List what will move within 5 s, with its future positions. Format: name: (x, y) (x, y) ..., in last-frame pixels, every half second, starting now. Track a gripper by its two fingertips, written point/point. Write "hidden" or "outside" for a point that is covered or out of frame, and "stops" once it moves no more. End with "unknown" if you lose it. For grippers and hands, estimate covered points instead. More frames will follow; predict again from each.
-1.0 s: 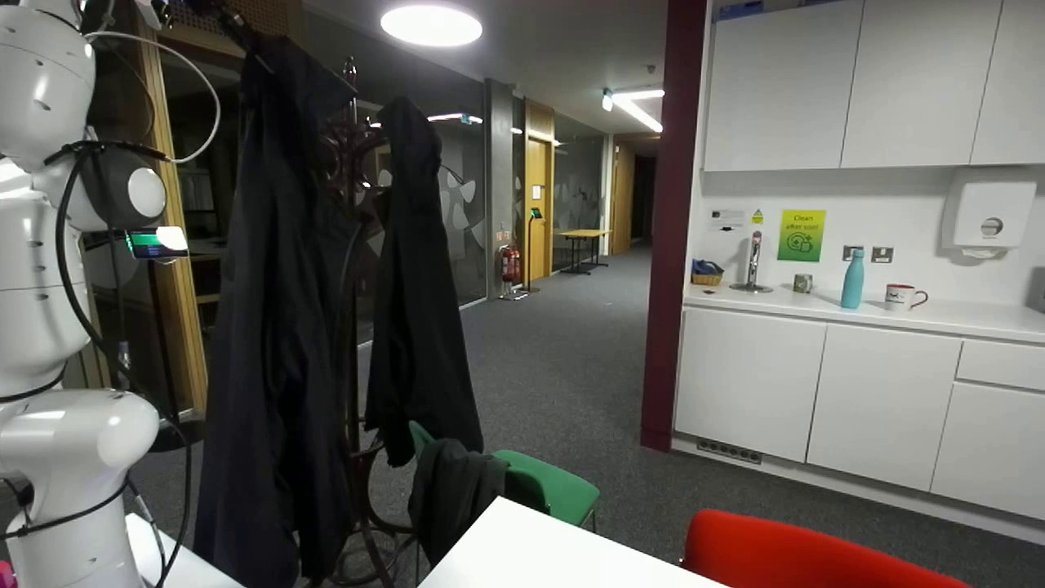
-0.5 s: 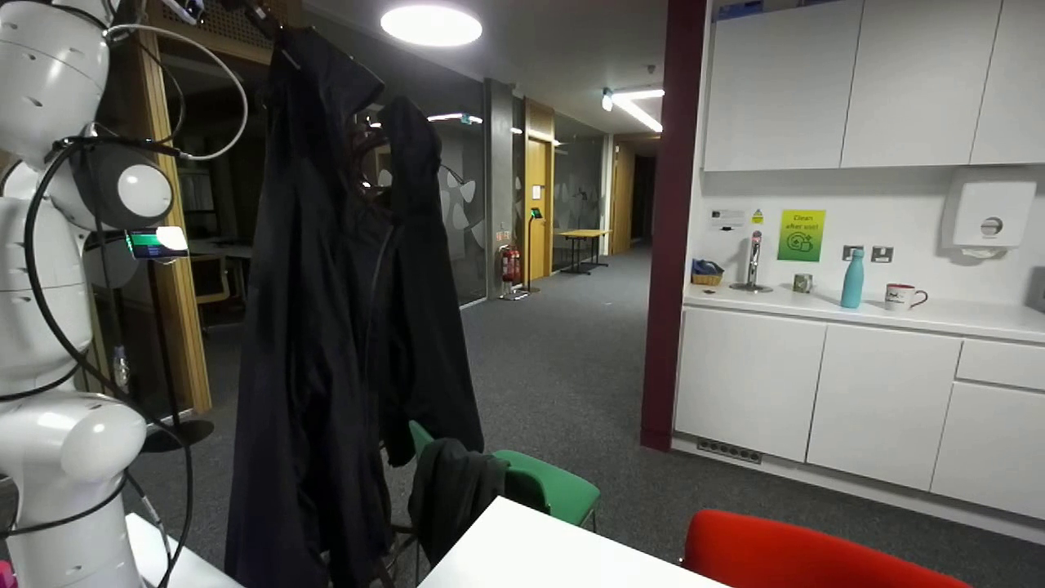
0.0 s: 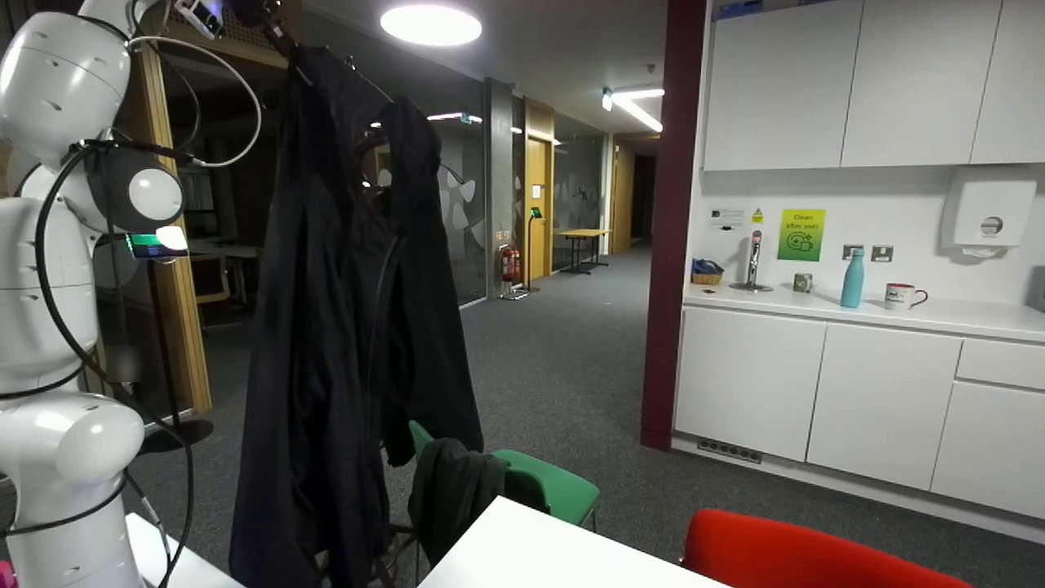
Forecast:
black hooded jacket: (318, 340) (326, 343) (333, 346) (362, 355) (374, 372) (362, 382) (382, 387) (411, 385) (437, 384) (451, 385) (455, 385)
gripper: (318, 84)/(318, 84) (321, 88)/(322, 89) (350, 93)/(350, 94) (373, 123)/(374, 123) (382, 159)/(382, 160) (381, 176)/(381, 176) (396, 188)/(397, 188) (423, 187)/(423, 187) (481, 176)/(481, 176) (500, 191)/(500, 191) (483, 198)/(483, 198)

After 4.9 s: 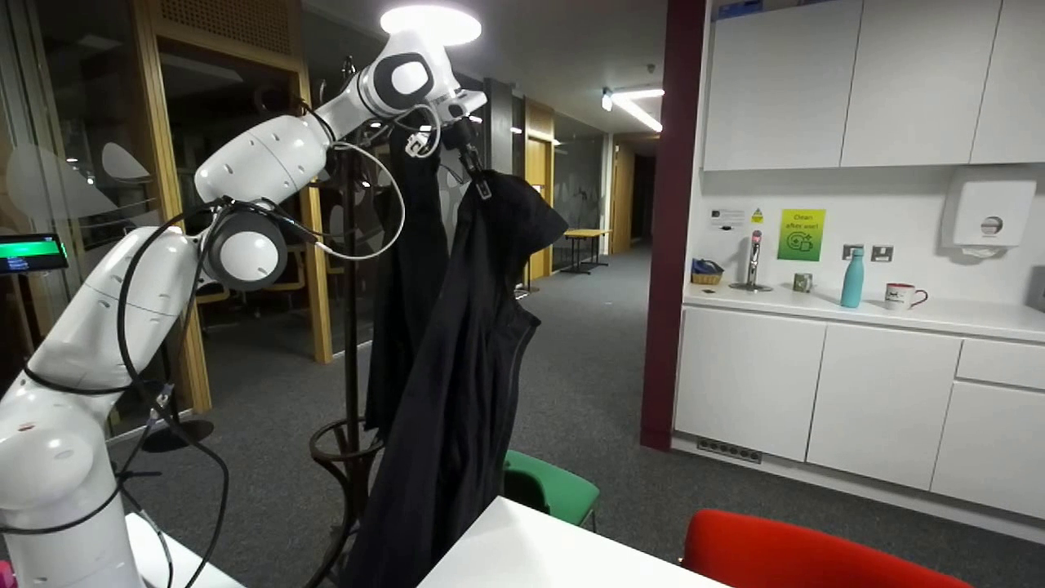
black hooded jacket: (456, 384) (453, 389) (455, 392) (466, 389) (473, 399) (472, 409) (475, 412) (470, 463) (467, 498) stops
gripper: (489, 197)/(489, 197) (484, 204)/(484, 204) (495, 210)/(495, 209) (519, 210)/(519, 209) (522, 230)/(522, 230) (521, 252)/(521, 252) (524, 264)/(523, 261) (523, 265)/(521, 255) (522, 264)/(519, 251) (520, 247)/(517, 234) (498, 188)/(493, 175)

